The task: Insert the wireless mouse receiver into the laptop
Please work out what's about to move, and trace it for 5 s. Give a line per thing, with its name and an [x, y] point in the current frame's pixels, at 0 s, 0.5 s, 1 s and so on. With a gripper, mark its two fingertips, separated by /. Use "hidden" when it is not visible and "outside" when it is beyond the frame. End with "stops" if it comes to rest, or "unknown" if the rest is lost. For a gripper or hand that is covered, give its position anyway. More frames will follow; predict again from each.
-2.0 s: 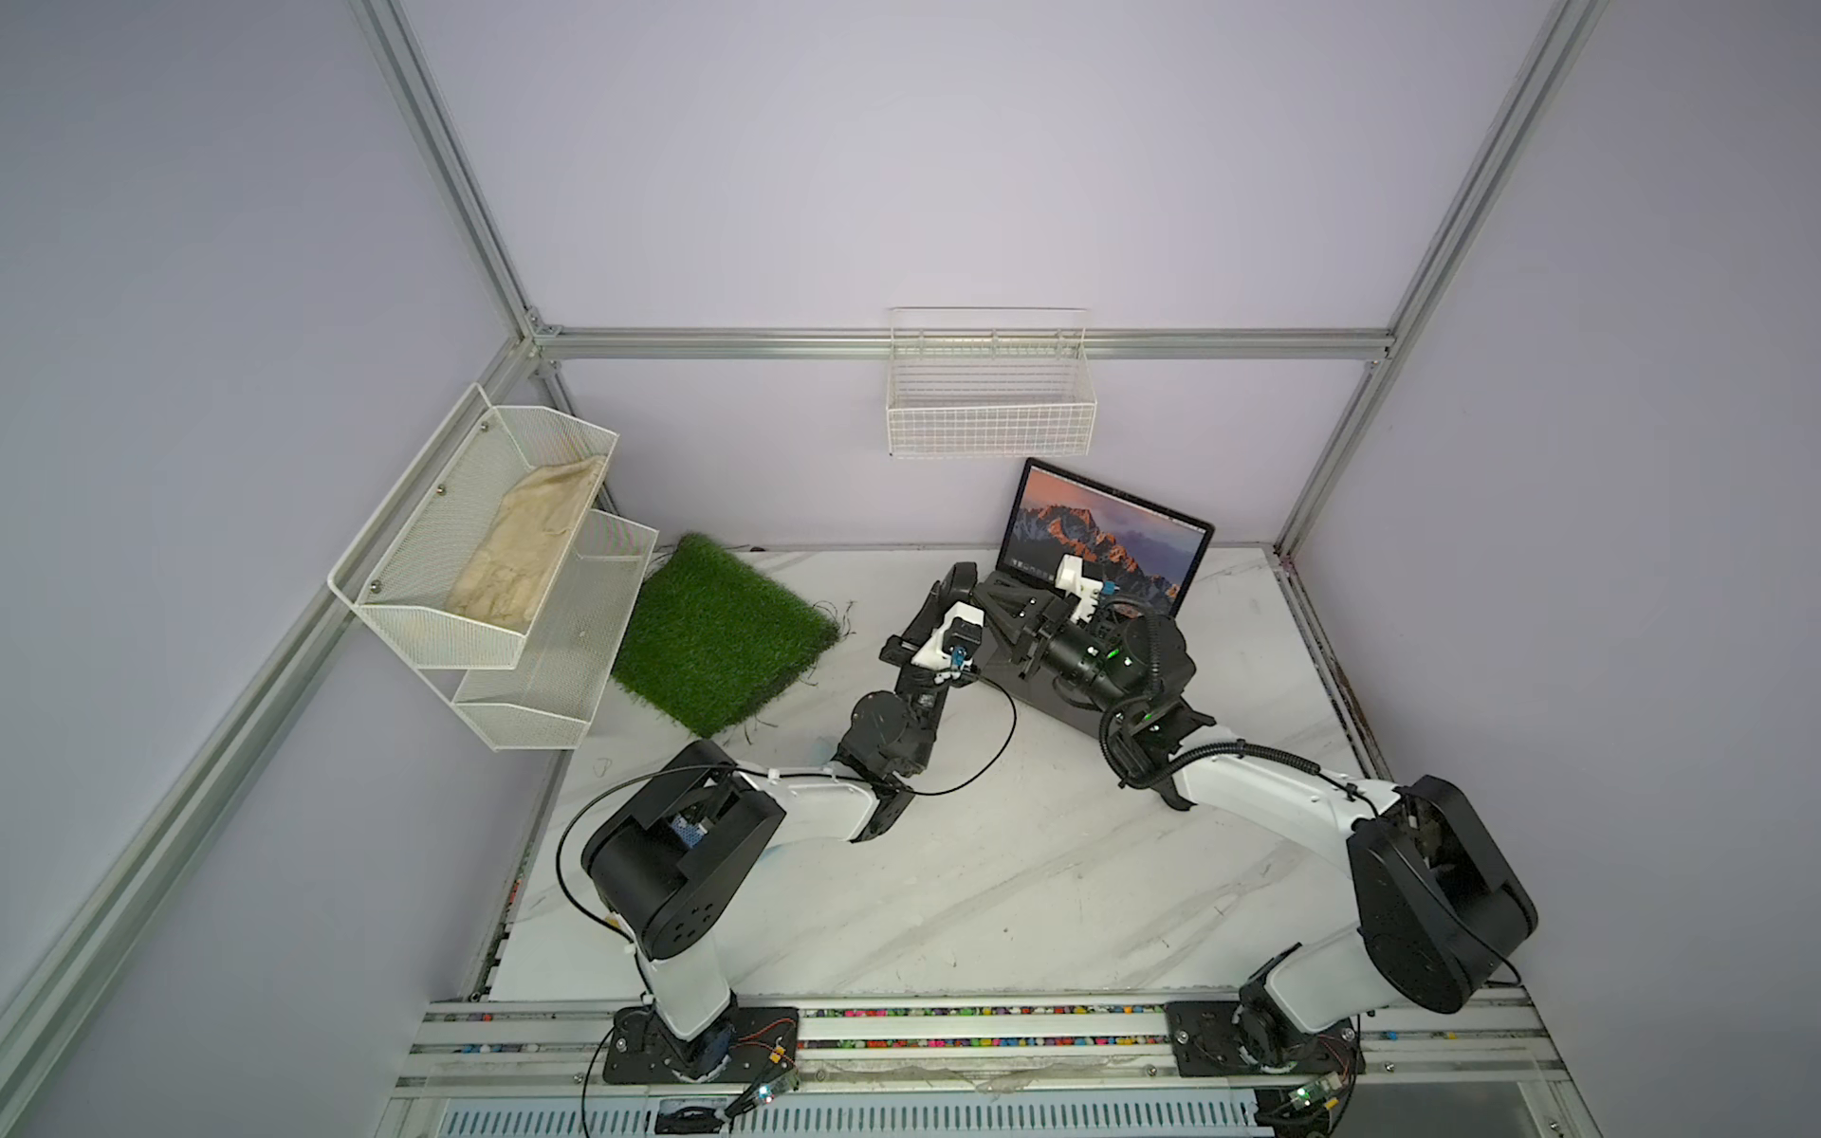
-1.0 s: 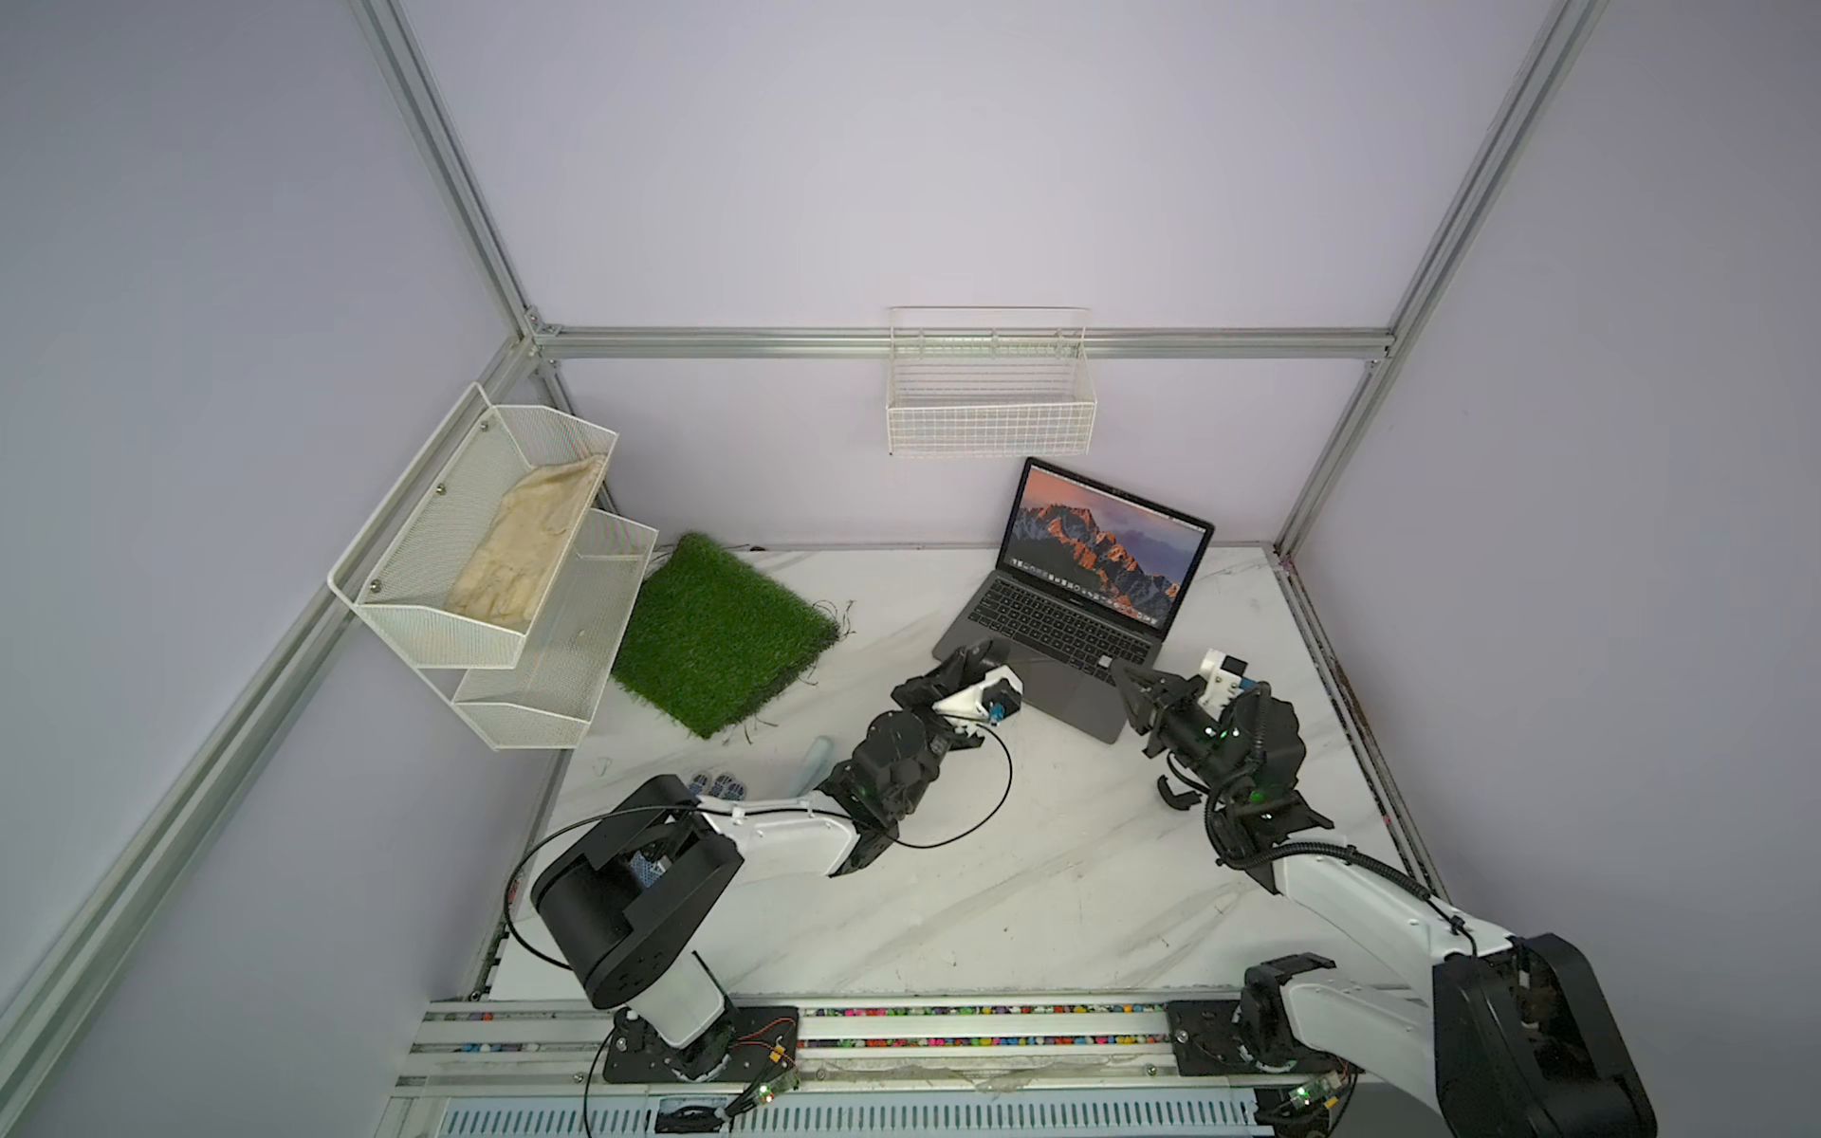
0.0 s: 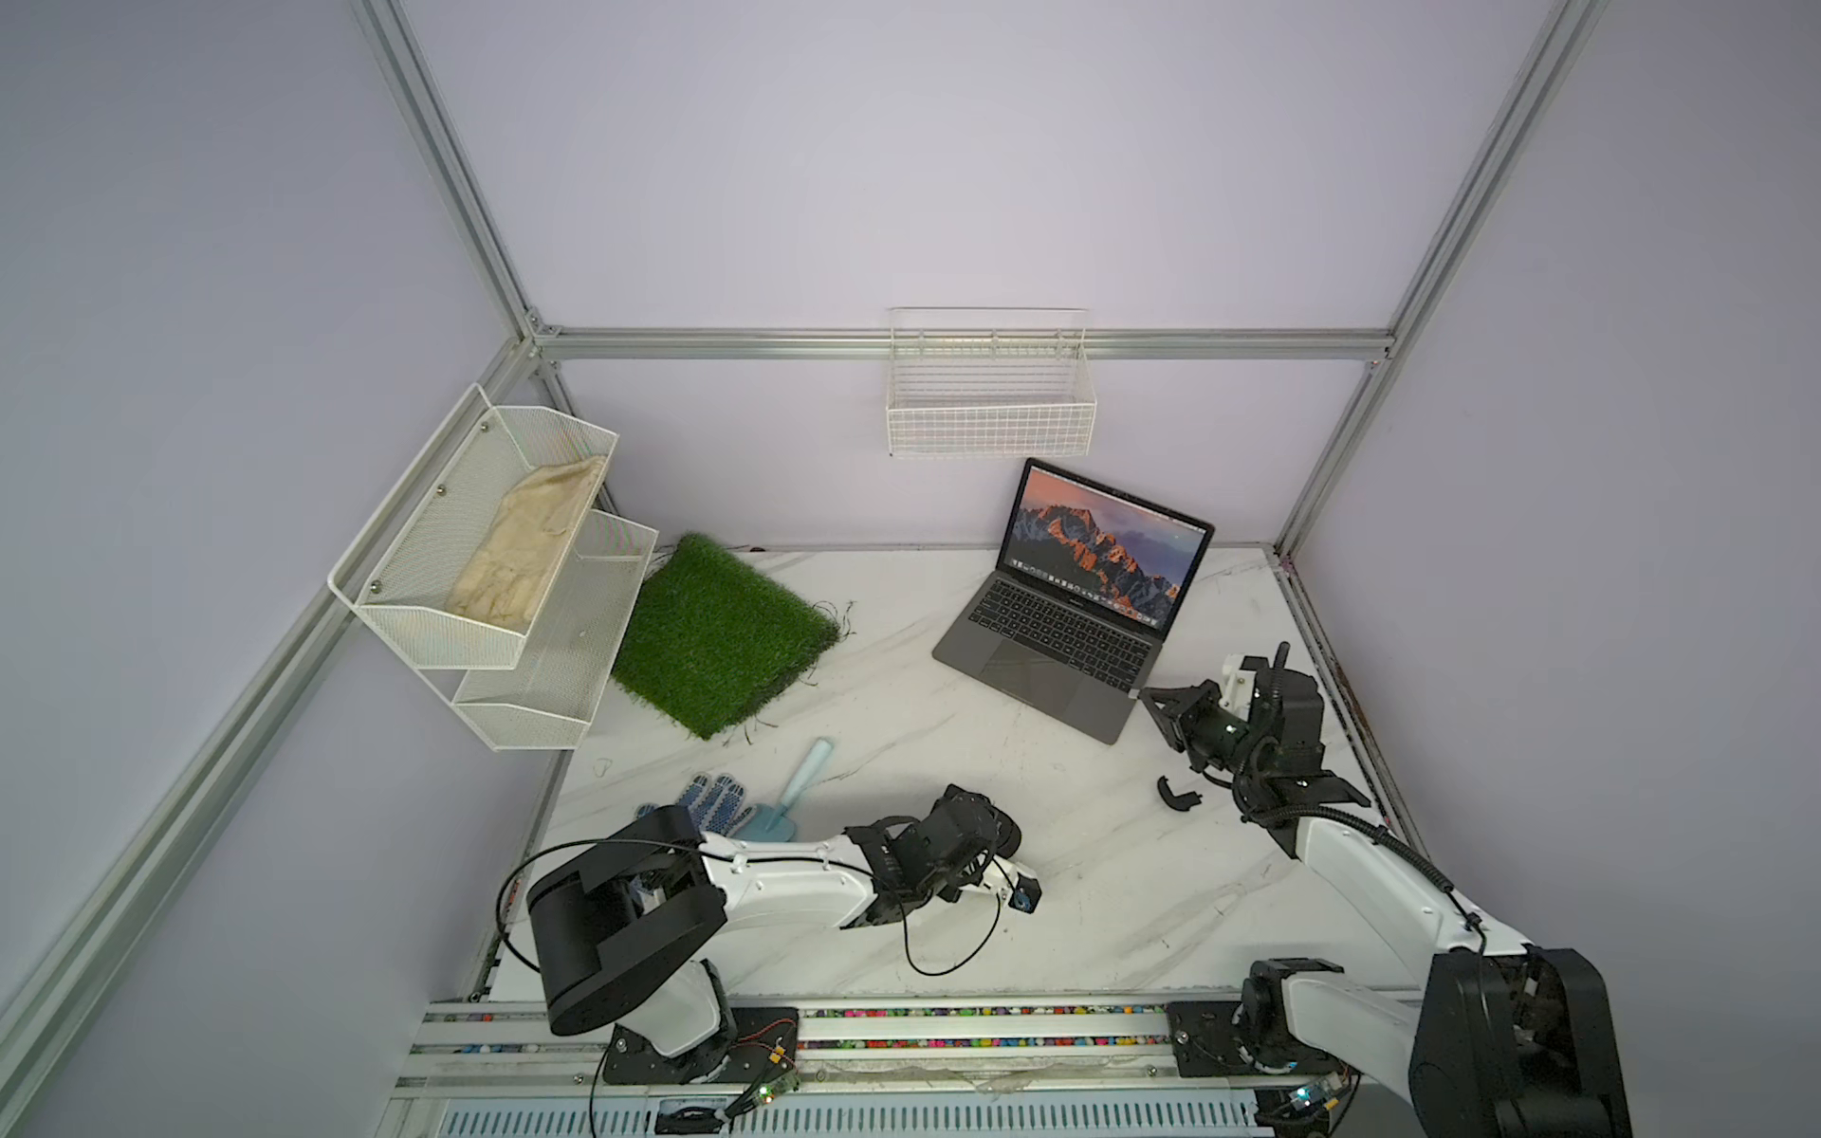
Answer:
open grey laptop: [1075, 603] [1075, 603] [1075, 603] [1074, 604] [1041, 616] [987, 638] [999, 639] [1024, 639] stops
tiny USB mouse receiver: [1138, 691] [1145, 691] [1149, 714] [1131, 719] [1088, 742] [1069, 759] [1114, 734] [1104, 725] stops
robot's left gripper: [984, 801]/[960, 855] [958, 638]/[1010, 688] [908, 604]/[964, 597] [946, 622]/[992, 613] [919, 642]/[967, 642] [859, 676]/[913, 672] [900, 624]/[946, 619] [949, 609]/[991, 608] [910, 606]/[961, 603] [889, 631]/[942, 625] [849, 638]/[905, 618]
robot's right gripper: [1145, 693]/[1146, 696] [1151, 690]/[1154, 693] [1160, 713]/[1163, 717] [1137, 718]/[1139, 721] [1087, 737]/[1089, 740] [1050, 768]/[1053, 770] [1121, 728]/[1124, 731] [1111, 720]/[1113, 723] [1114, 727]/[1123, 738] [1112, 713]/[1141, 730] [1088, 723]/[1113, 704]

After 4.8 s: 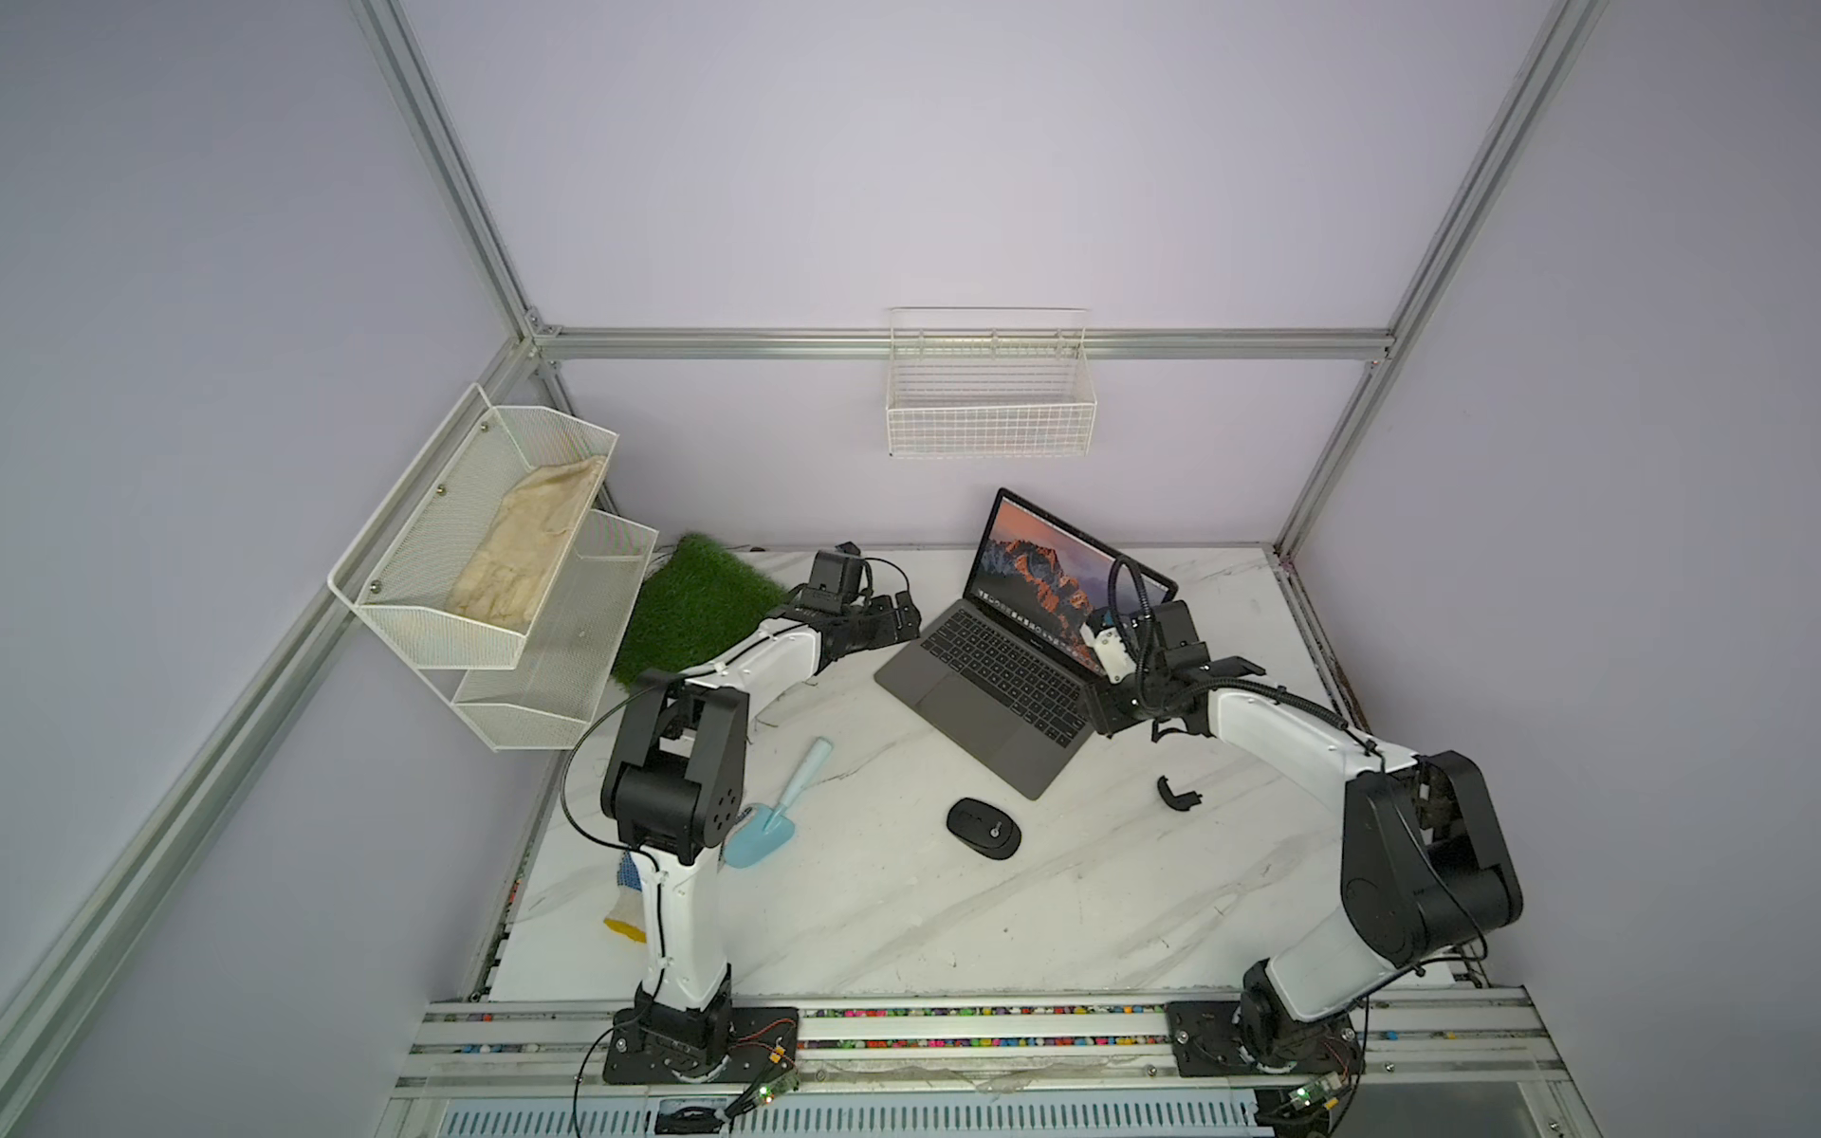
robot's left gripper: [862, 630]/[918, 615] [845, 635]/[898, 611] [850, 639]/[902, 616] [850, 638]/[902, 615] [851, 638]/[902, 616] [863, 654]/[912, 630] [875, 651]/[924, 627] [875, 653]/[925, 630] [875, 653]/[926, 632] [893, 653]/[944, 635] [905, 648]/[957, 632]
robot's right gripper: [1082, 706]/[1112, 694] [1098, 742]/[1117, 721] [1100, 745]/[1115, 728] [1107, 742]/[1118, 730] [1110, 740]/[1117, 732] [1118, 741]/[1123, 734] [1110, 733]/[1115, 727] stops

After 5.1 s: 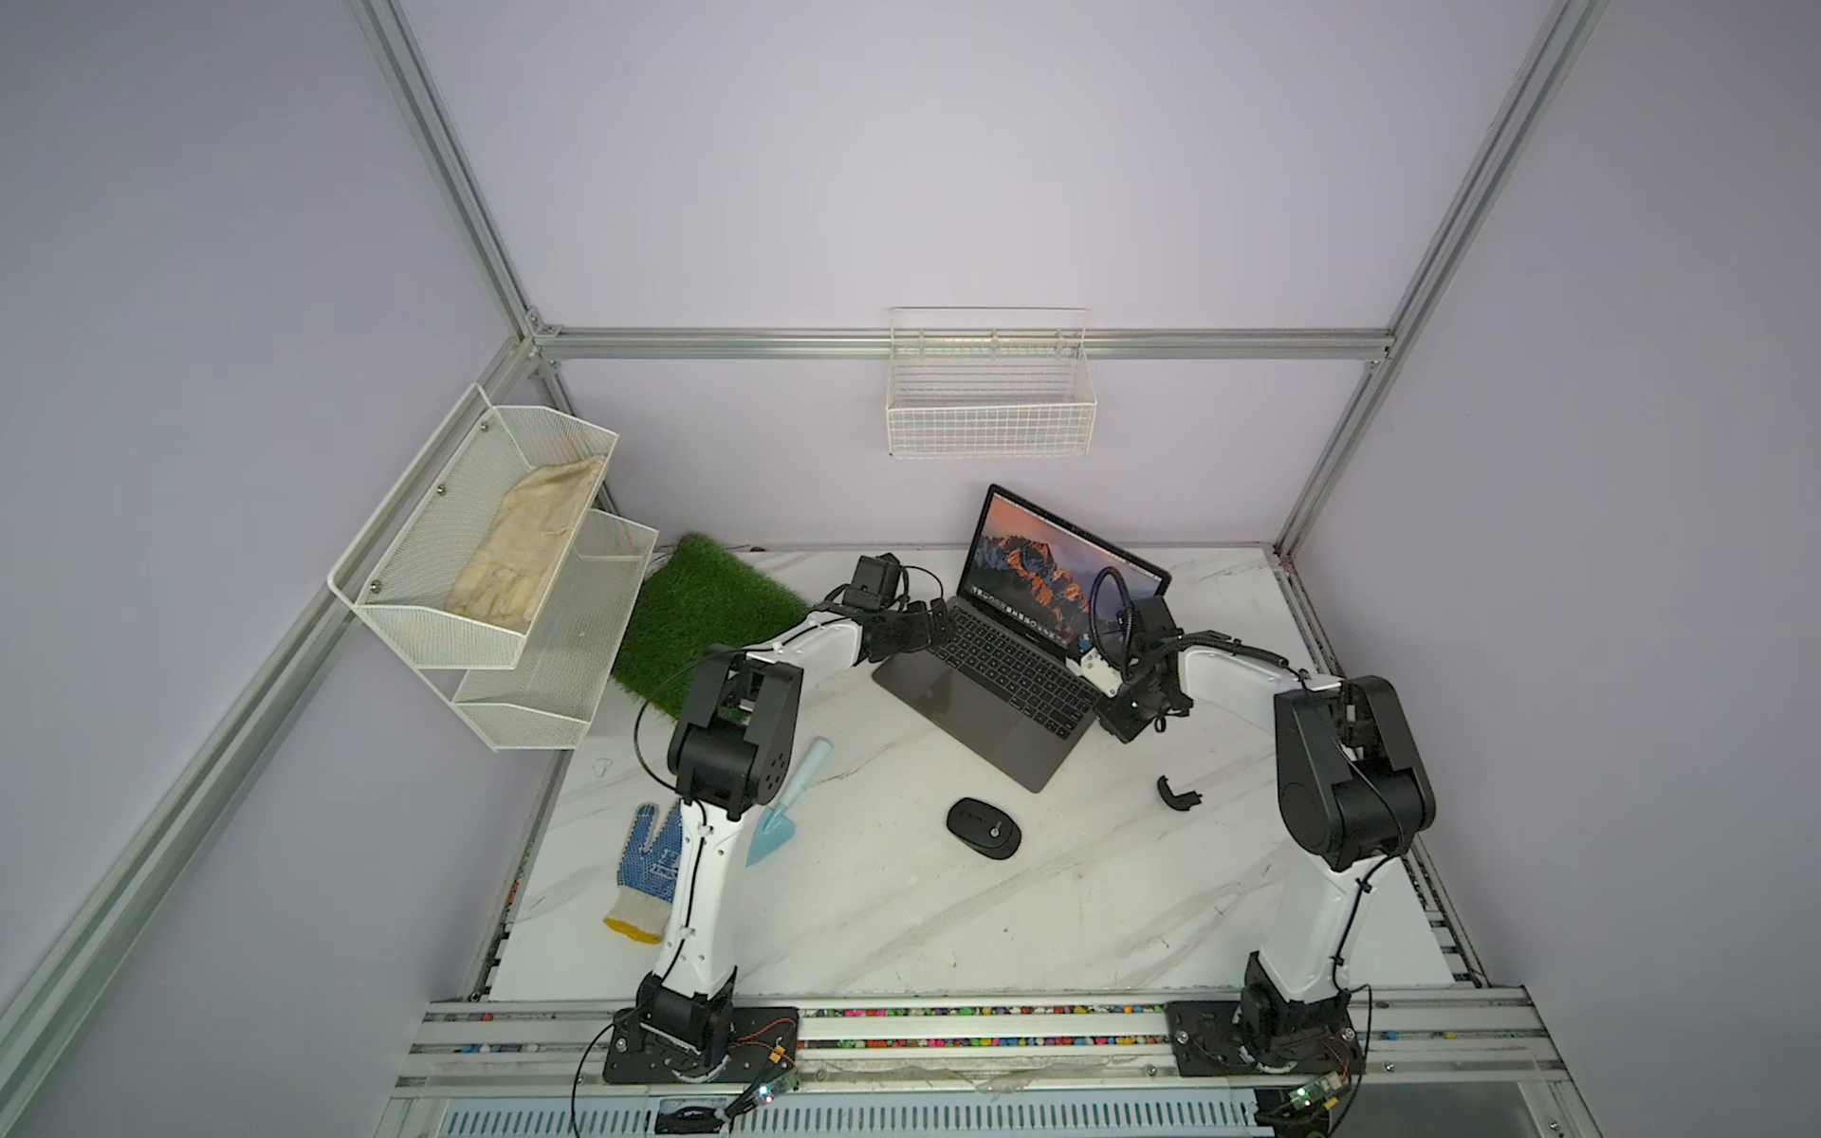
open grey laptop: [1021, 637] [1020, 637] [1015, 634] [1013, 634] [1013, 634] [1012, 634] [1008, 632] [1000, 632] [980, 634] stops
tiny USB mouse receiver: [1098, 714] [1095, 714] [1092, 711] [1090, 708] [1090, 708] [1090, 708] hidden hidden hidden hidden [1073, 671]
robot's left gripper: [905, 648]/[957, 632] [906, 645]/[958, 632] [907, 640]/[960, 631] [906, 638]/[960, 631] [877, 647]/[931, 634] [874, 653]/[928, 640] [884, 665]/[939, 654] [880, 675]/[935, 663] [866, 714]/[923, 693] [826, 677]/[886, 650] [783, 684]/[846, 656]
robot's right gripper: [1101, 724]/[1107, 719] [1098, 725]/[1103, 719] [1095, 719]/[1101, 714] [1086, 714]/[1091, 708] [1061, 658]/[1121, 659] [1043, 693]/[1093, 724] [1044, 690]/[1097, 715] [1040, 667]/[1093, 687] [1027, 633]/[1073, 662] [1003, 688]/[1058, 678] [962, 848]/[1013, 807]

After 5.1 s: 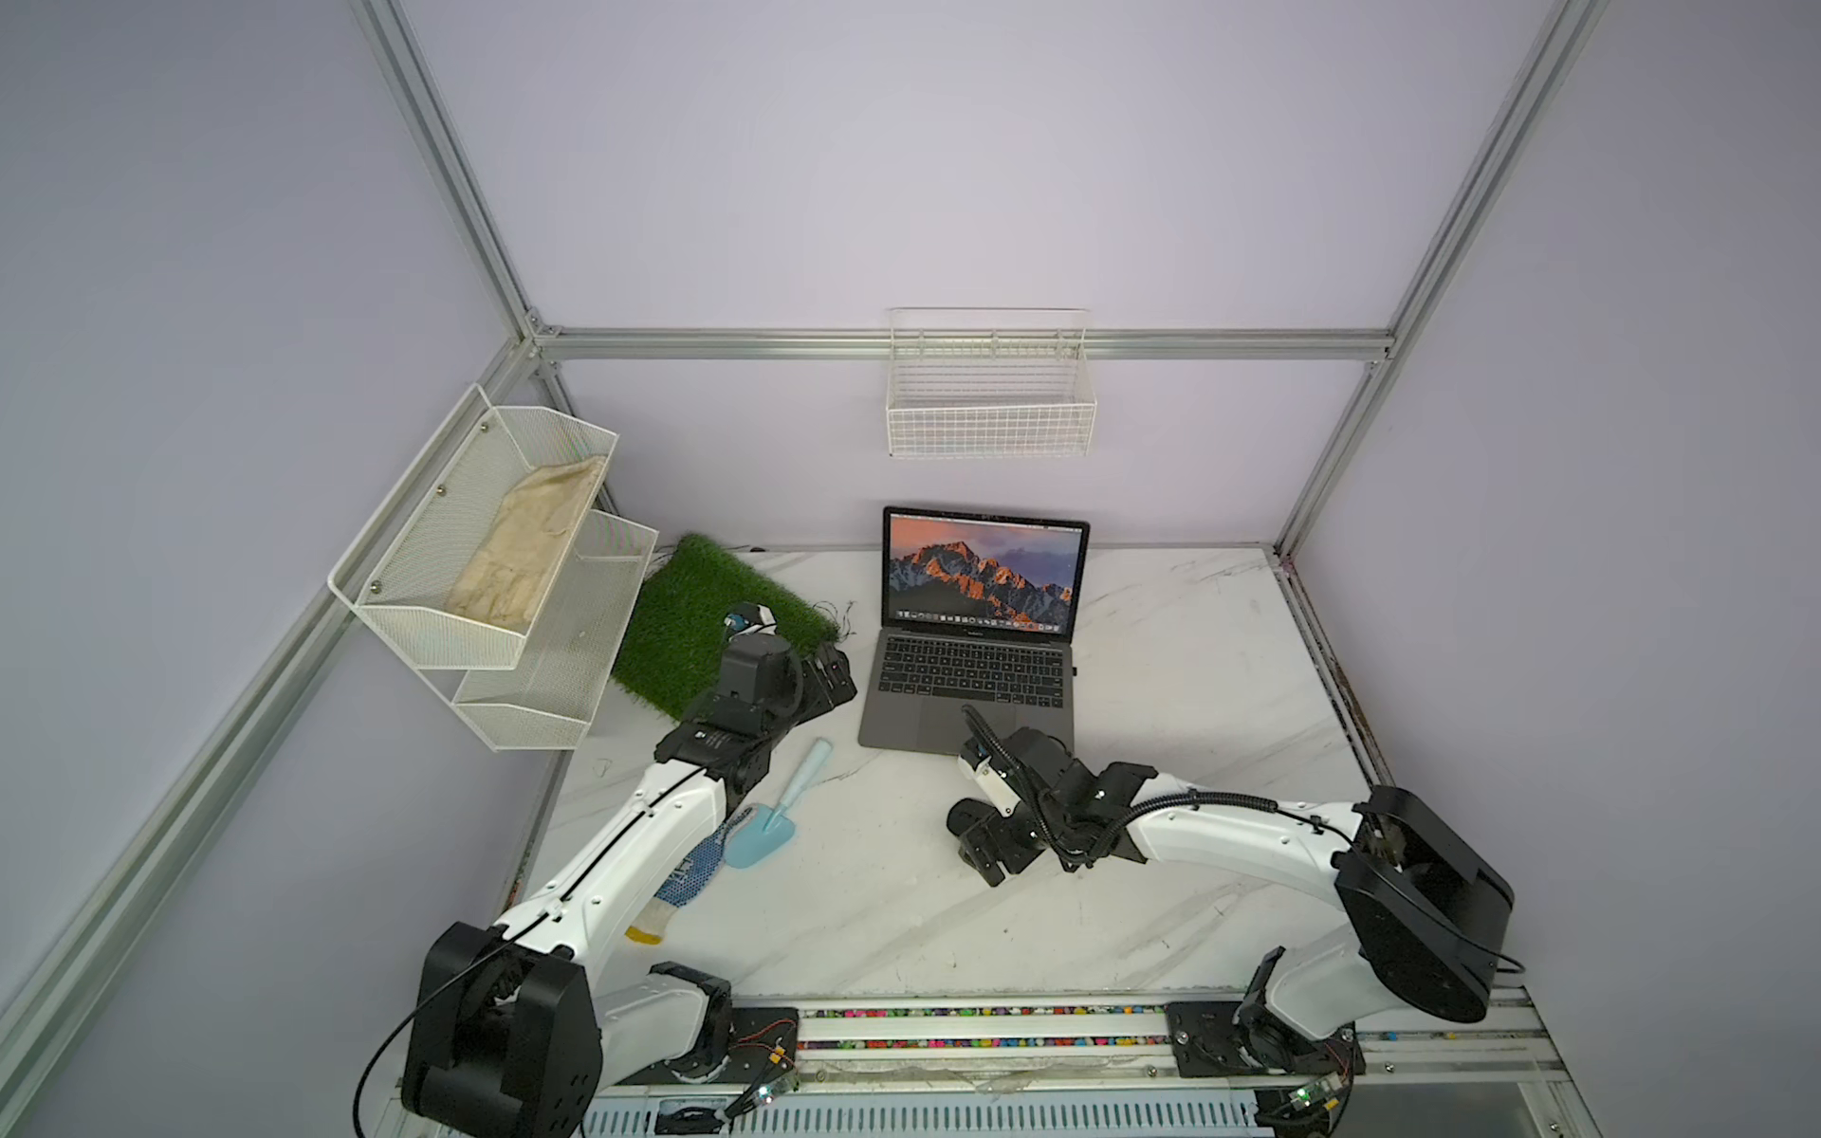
black wireless mouse: [984, 828] [991, 804] [1004, 760] [1050, 681] [1040, 692] [1024, 699] [1006, 692] [986, 682] [965, 654] [939, 672] [935, 710]
robot's left gripper: [780, 686]/[843, 658] [775, 662]/[841, 641] [830, 597]/[895, 616] [964, 606]/[982, 670] [1005, 666]/[998, 717] [1010, 680]/[1006, 717] [1010, 688]/[1007, 710] [1012, 672]/[1011, 689] [963, 654]/[971, 666] [926, 687]/[935, 686] [922, 718]/[932, 716]
robot's right gripper: [965, 851]/[1015, 809] [977, 855]/[1011, 820] [999, 782]/[1030, 760] [1038, 681]/[1065, 660] [1032, 717]/[1054, 696] [1019, 725]/[1038, 704] [1018, 725]/[1036, 705] [1023, 687]/[1054, 664] [1102, 703]/[1172, 713] [1134, 781]/[1186, 795] [1149, 788]/[1176, 793]

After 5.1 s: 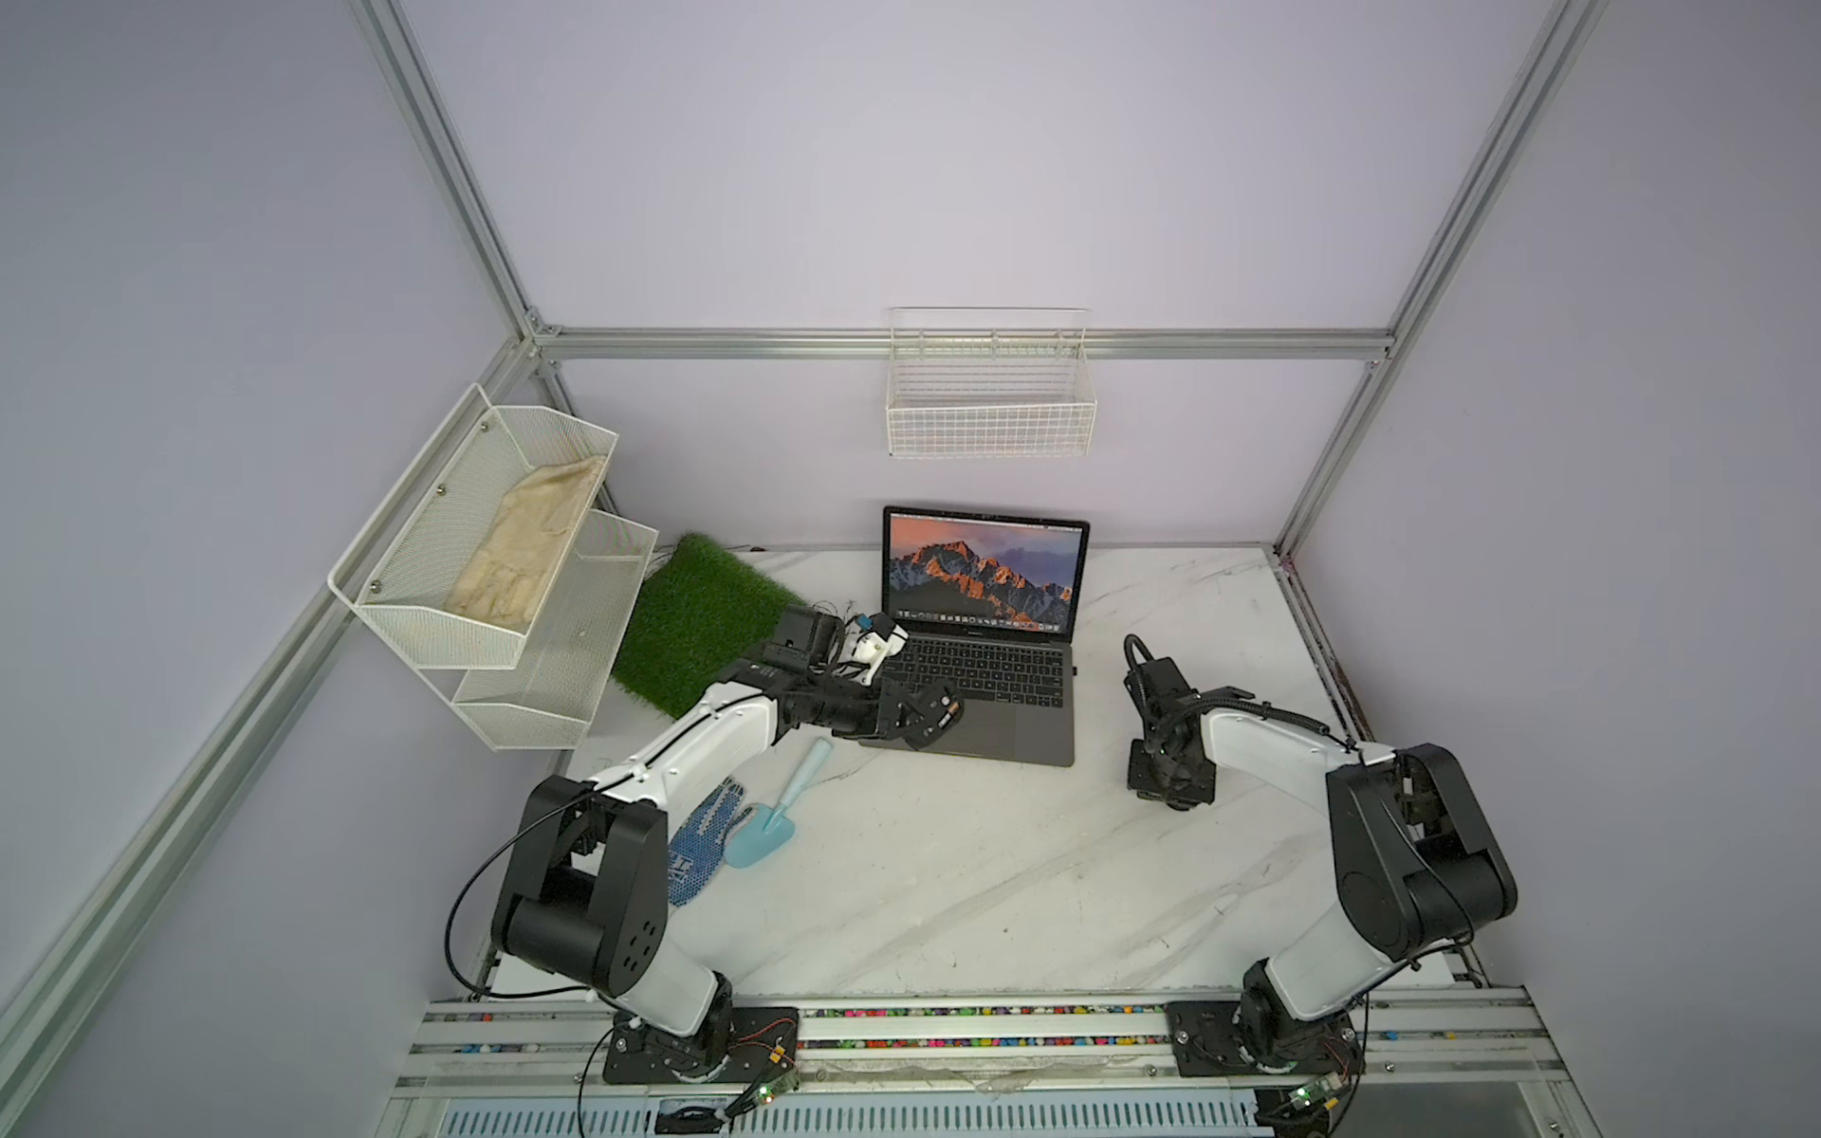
black wireless mouse: [933, 720] [933, 720] [939, 714] [952, 714] [963, 711] [967, 702] [970, 701] [981, 706] [989, 678] [996, 636] [998, 614]
black curved battery cover: [1178, 794] [1138, 805] [1090, 797] [1075, 783] stops
robot's left gripper: [921, 721]/[931, 720] [921, 722]/[930, 722] [927, 715]/[935, 715] [939, 716]/[947, 716] [955, 706]/[961, 706] [960, 706]/[966, 707] [961, 707]/[966, 708] [973, 705]/[977, 706] [975, 703]/[980, 704] [936, 632]/[951, 624] [966, 599]/[968, 600]
robot's right gripper: [1153, 790]/[1174, 794] [1120, 793]/[1126, 795] [1073, 779]/[1078, 780] [1079, 775]/[1083, 775] [1037, 786]/[1065, 790] [982, 689]/[1022, 687] [975, 672]/[1012, 671] [989, 689]/[1011, 688] [990, 691]/[996, 691] [1006, 621]/[1011, 625] [1005, 595]/[1007, 599]

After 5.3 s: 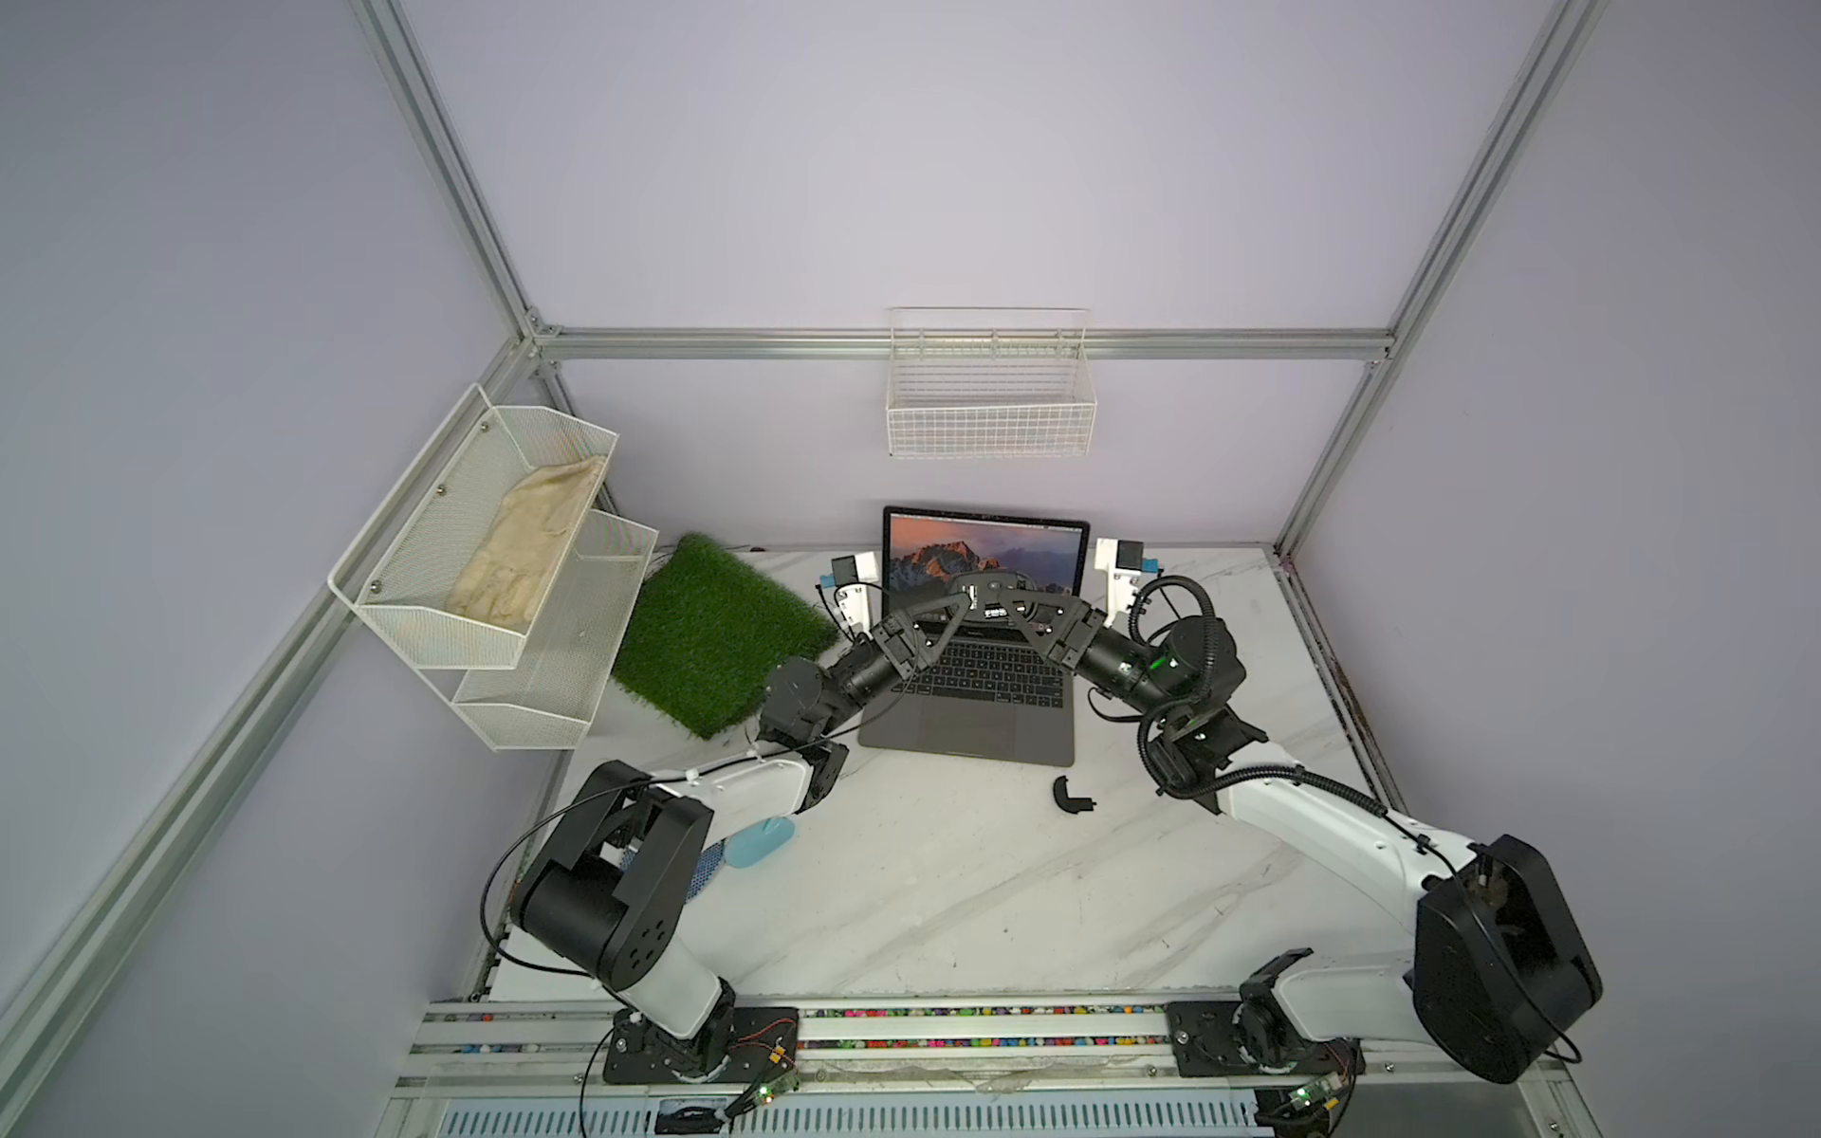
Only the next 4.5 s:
black wireless mouse: [999, 600] [993, 609] [993, 612] [922, 630] [885, 652] [886, 665] [889, 670] [910, 664] [936, 609] [928, 575]
black curved battery cover: [1073, 797] [1073, 797] [1073, 797] [1073, 797] [1071, 809] [1064, 812] [1069, 809] [1072, 713] [999, 589] [984, 569]
robot's left gripper: [966, 601]/[969, 599] [968, 602]/[970, 600] [976, 600]/[978, 599] [901, 601]/[911, 599] [869, 640]/[879, 636] [871, 651]/[882, 647] [872, 657]/[883, 653] [891, 652]/[899, 648] [914, 603]/[916, 596] [904, 576]/[902, 569]
robot's right gripper: [1003, 595]/[1005, 600] [999, 607]/[1002, 612] [1000, 614]/[1002, 619] [1026, 699]/[1078, 713] [1046, 806]/[1080, 806] [1042, 791]/[1066, 790] [1054, 791]/[1060, 791] [1081, 676]/[1084, 676] [988, 576]/[989, 576] [983, 565]/[983, 565]

